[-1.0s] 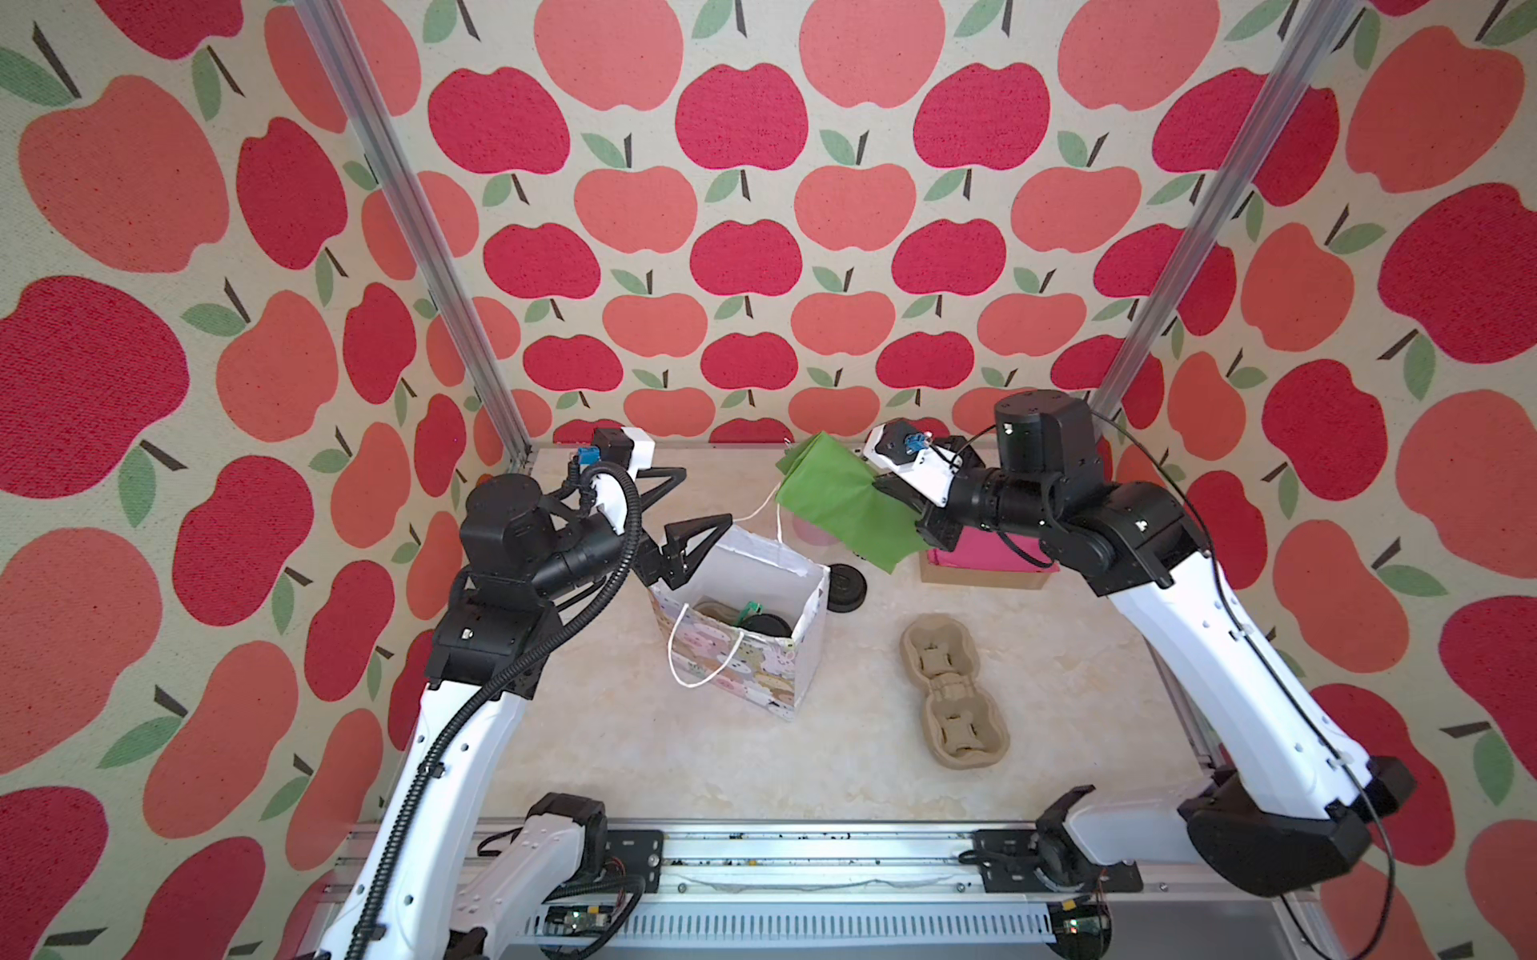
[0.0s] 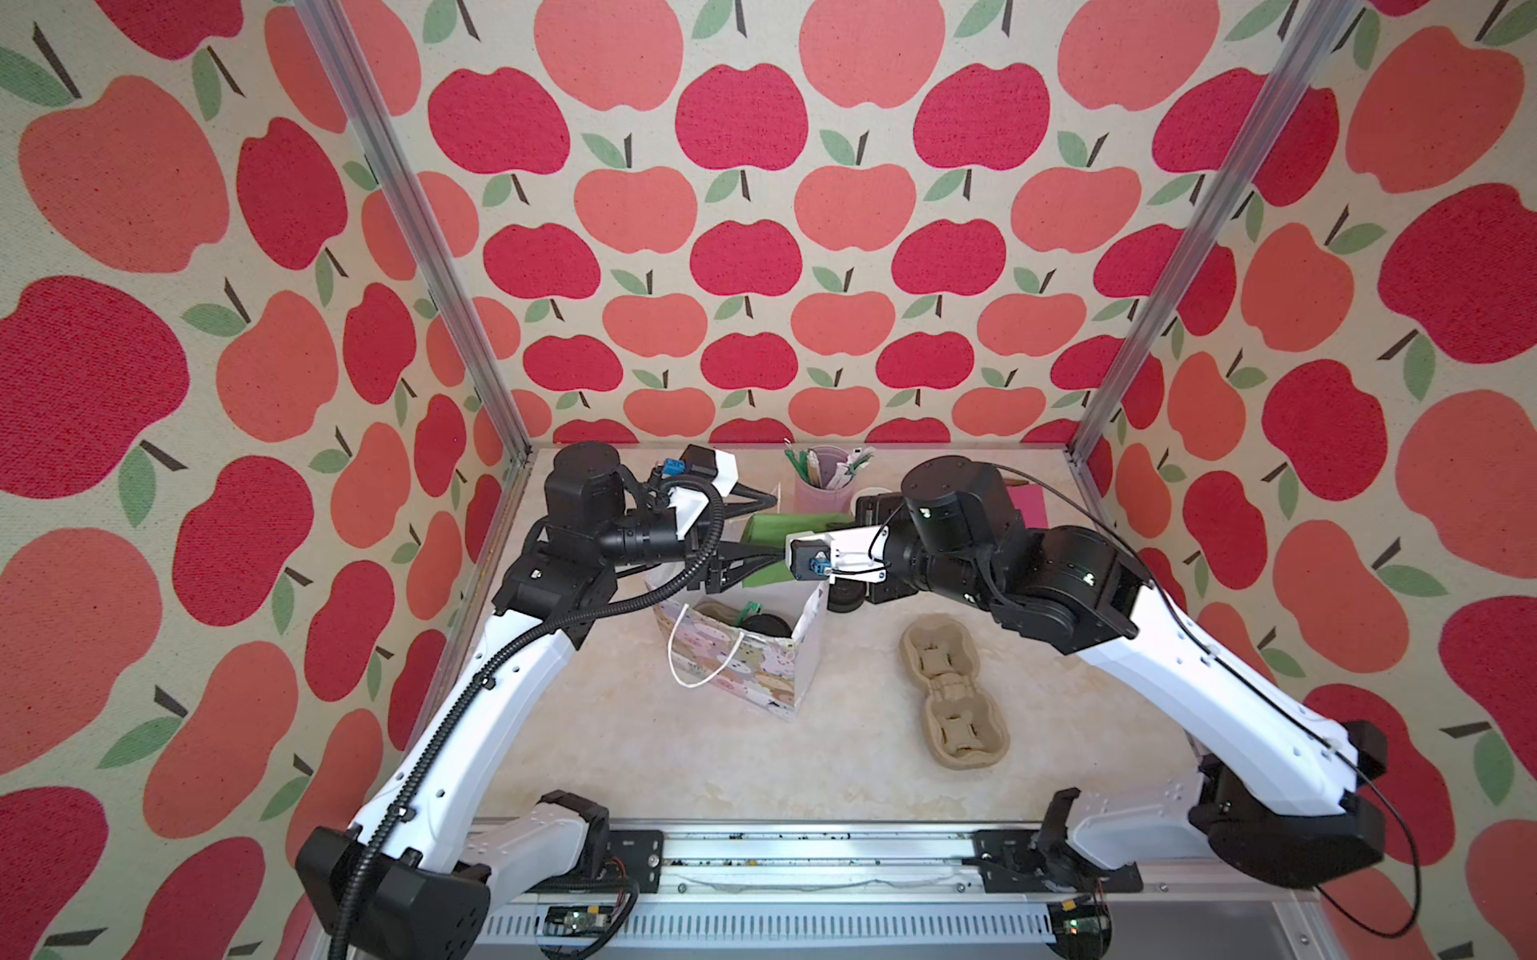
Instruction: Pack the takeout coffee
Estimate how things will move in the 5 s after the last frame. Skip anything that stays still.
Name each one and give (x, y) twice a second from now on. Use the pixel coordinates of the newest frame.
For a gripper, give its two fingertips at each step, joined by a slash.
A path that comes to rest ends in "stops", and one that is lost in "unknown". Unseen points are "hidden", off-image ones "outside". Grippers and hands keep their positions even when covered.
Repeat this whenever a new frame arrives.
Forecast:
green napkin: (790, 542) (782, 541) (780, 539) (779, 541) (770, 548) (763, 553) (744, 550) (722, 550) (712, 571) (716, 585) (716, 591)
left gripper: (776, 499)/(783, 554) (772, 516)/(778, 539) (758, 526)/(758, 533) (734, 532)/(734, 539) (721, 547)/(721, 554) (710, 559)/(710, 566) (702, 557)/(702, 564) (694, 554)/(694, 562) (696, 560)/(696, 568) (713, 560)/(713, 568) (730, 548)/(723, 568)
right gripper: (821, 528)/(821, 535) (821, 526)/(821, 533) (828, 529)/(828, 536) (836, 536)/(836, 544) (832, 533)/(832, 541) (823, 533)/(823, 540) (820, 546)/(835, 558) (820, 562)/(849, 578) (824, 568)/(853, 586) stops

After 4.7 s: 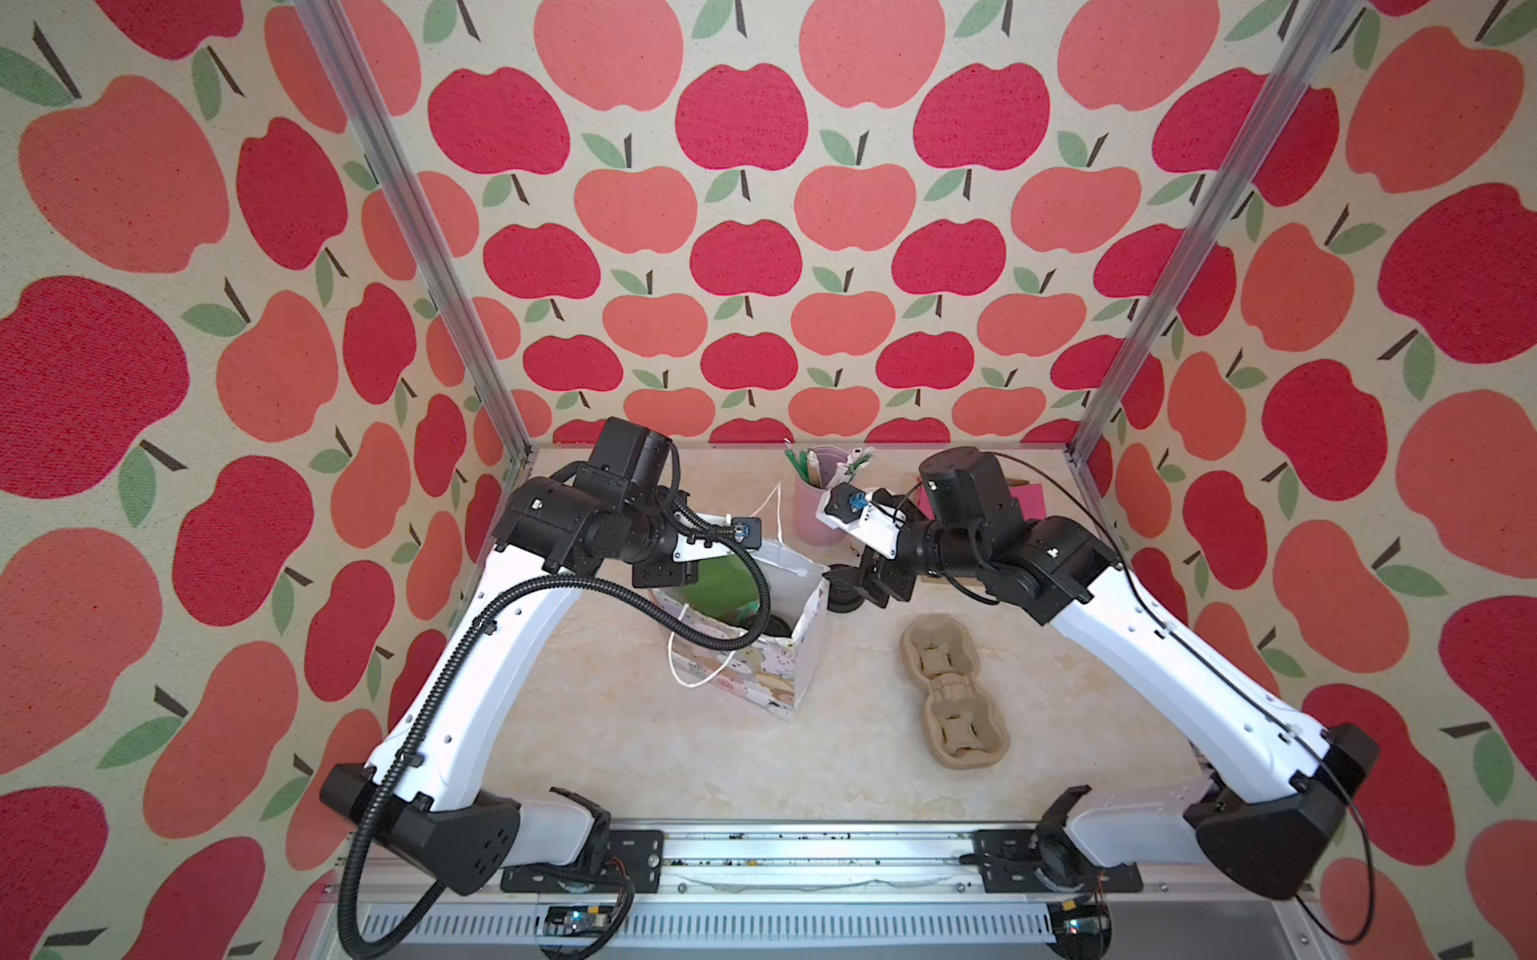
green napkin: (718, 588) (715, 593) (708, 595) (708, 595) (708, 595) (701, 590) (690, 587) stops
patterned paper gift bag: (742, 619) (742, 619) (742, 619) (742, 619) (740, 617) (730, 610) (719, 602) stops
left gripper: (723, 559)/(723, 566) (735, 541)/(723, 569) (733, 514)/(723, 559) (665, 466)/(694, 494) (665, 485)/(687, 518) (660, 499)/(682, 528) (646, 496)/(663, 517) (605, 494)/(617, 519) (568, 521)/(583, 553) (569, 554)/(586, 583) (579, 569)/(596, 598)
right gripper: (826, 571)/(857, 593) (829, 576)/(859, 599) (831, 578)/(860, 602) (833, 590)/(867, 612) (829, 607)/(865, 634) (812, 598)/(845, 629) (801, 577)/(833, 608) (825, 555)/(852, 590) (917, 551)/(930, 593) (984, 576)/(984, 617) (987, 581)/(982, 619)

